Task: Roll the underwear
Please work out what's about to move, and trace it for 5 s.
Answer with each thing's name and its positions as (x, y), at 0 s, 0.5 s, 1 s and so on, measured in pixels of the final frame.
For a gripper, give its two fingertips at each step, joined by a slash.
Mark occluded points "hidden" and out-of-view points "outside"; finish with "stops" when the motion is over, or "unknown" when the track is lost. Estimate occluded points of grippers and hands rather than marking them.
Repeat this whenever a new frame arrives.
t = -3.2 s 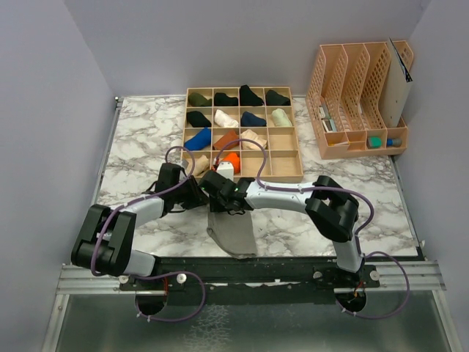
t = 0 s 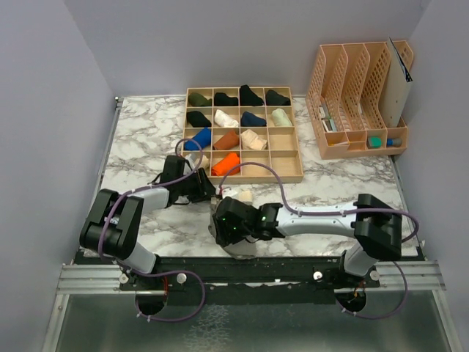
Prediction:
robot's left gripper: (212, 196)/(219, 193) (216, 195)/(217, 195) (217, 195)/(217, 195) (210, 194)/(221, 190) (213, 200)/(226, 196) (222, 197)/(230, 195) (221, 194)/(232, 193) (229, 193)/(236, 194) (232, 192)/(232, 192) (229, 189)/(229, 189) (229, 188)/(229, 188)
robot's right gripper: (218, 241)/(228, 236) (226, 250)/(233, 244) (236, 254)/(236, 254) (229, 249)/(238, 242) (253, 228)/(262, 228) (246, 218)/(248, 218) (242, 217)/(244, 217) (243, 218)/(244, 218) (241, 217)/(244, 217) (243, 204)/(245, 204) (236, 205)/(237, 205)

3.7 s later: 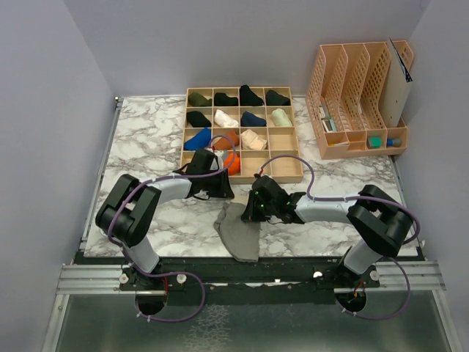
robot's left gripper: (231, 195)/(234, 196) (229, 189)/(229, 189) (229, 188)/(229, 188) (231, 183)/(231, 183) (234, 183)/(234, 183) (240, 182)/(240, 182) (251, 182)/(251, 182) (254, 187)/(254, 187) (258, 191)/(261, 190) (260, 195)/(271, 192) (259, 187)/(275, 184)
robot's right gripper: (243, 218)/(244, 218) (241, 214)/(244, 214) (240, 207)/(240, 207) (234, 203)/(234, 203) (238, 198)/(240, 198) (254, 199)/(256, 199) (253, 200)/(255, 200) (260, 199)/(264, 200) (282, 206)/(285, 207) (282, 208)/(287, 209) (283, 211)/(287, 213)

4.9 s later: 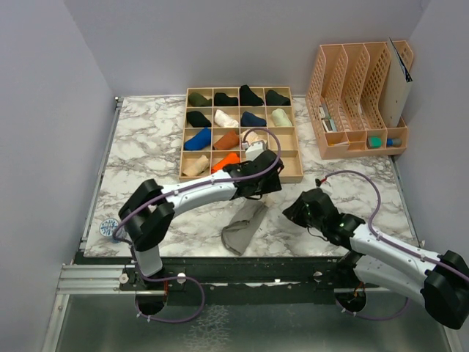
robot's left gripper: (262, 188)/(277, 185) (235, 204)/(252, 203) (236, 206)/(252, 209) (246, 214)/(256, 217) (249, 226)/(253, 227) (251, 229)/(255, 230) (251, 229)/(256, 231) (247, 225)/(260, 230) (243, 248)/(255, 252) (240, 249)/(253, 249) (224, 236)/(242, 234)
robot's right gripper: (284, 211)/(288, 213) (271, 203)/(274, 204) (251, 187)/(253, 187) (260, 203)/(261, 203) (263, 207)/(265, 207) (261, 193)/(263, 194) (269, 200)/(272, 200) (268, 198)/(271, 198) (267, 203)/(270, 203) (267, 206)/(272, 205) (264, 203)/(271, 202)

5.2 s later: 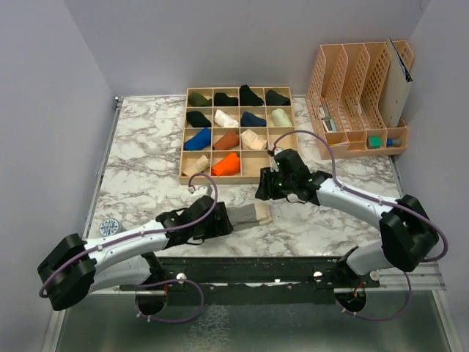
robot's left gripper: (211, 232)/(232, 228) (211, 242)/(230, 236) (217, 236)/(236, 229) (207, 219)/(228, 212) (222, 207)/(243, 203) (225, 203)/(246, 205) (216, 202)/(239, 201) (225, 193)/(247, 192) (231, 191)/(251, 193) (216, 211)/(236, 210) (220, 237)/(236, 232)
robot's right gripper: (256, 196)/(265, 194) (242, 200)/(253, 196) (243, 209)/(254, 205) (250, 224)/(260, 220) (249, 240)/(258, 237) (248, 241)/(259, 240) (256, 234)/(265, 234) (247, 243)/(255, 242) (245, 246)/(254, 245) (245, 241)/(254, 243) (245, 242)/(250, 243)

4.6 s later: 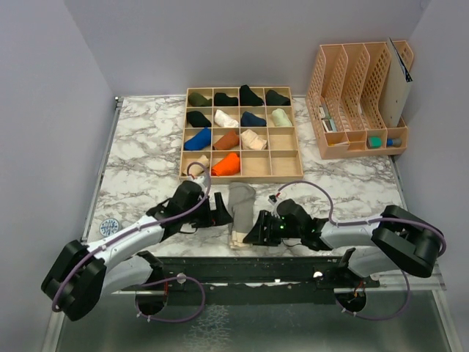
robot's left gripper: (214, 221)/(233, 219) (222, 238)/(237, 234) (228, 242)/(238, 238) (230, 240)/(237, 237) (231, 240)/(232, 239) (225, 238)/(226, 237) (216, 238)/(217, 238) (217, 240)/(218, 239) (218, 236)/(219, 236) (219, 236)/(220, 236) (212, 233)/(223, 229)
robot's right gripper: (244, 241)/(253, 243) (246, 242)/(250, 243) (248, 243)/(250, 243) (248, 243)/(250, 244) (245, 242)/(253, 242) (247, 228)/(258, 214) (250, 246)/(250, 225) (236, 247)/(233, 233) (232, 248)/(230, 238) (231, 246)/(230, 244) (230, 251)/(230, 249)

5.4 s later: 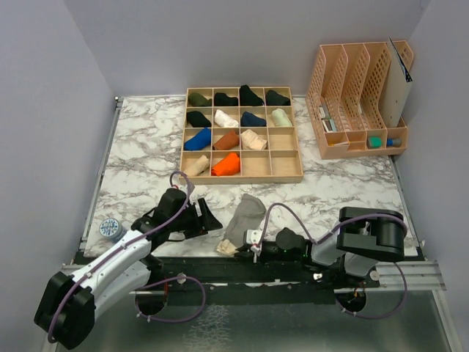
gray underwear with cream waistband: (243, 224) (246, 222) (248, 221) (251, 218) (252, 218) (254, 218) (257, 217) (258, 216) (260, 215) stops
robot's left gripper: (208, 231)/(222, 225) (210, 229)/(223, 223) (213, 230)/(226, 225) (221, 240)/(233, 238) (224, 235)/(235, 232) (230, 231)/(238, 229) (237, 227)/(241, 226) stops
robot's right gripper: (234, 253)/(234, 251) (242, 248)/(243, 247) (246, 241)/(247, 241) (248, 239)/(248, 239) (248, 238)/(249, 239) (248, 238)/(249, 239) (245, 233)/(252, 232) (261, 221)/(271, 217) (246, 245)/(251, 232) (241, 248)/(241, 235) (244, 242)/(246, 231)

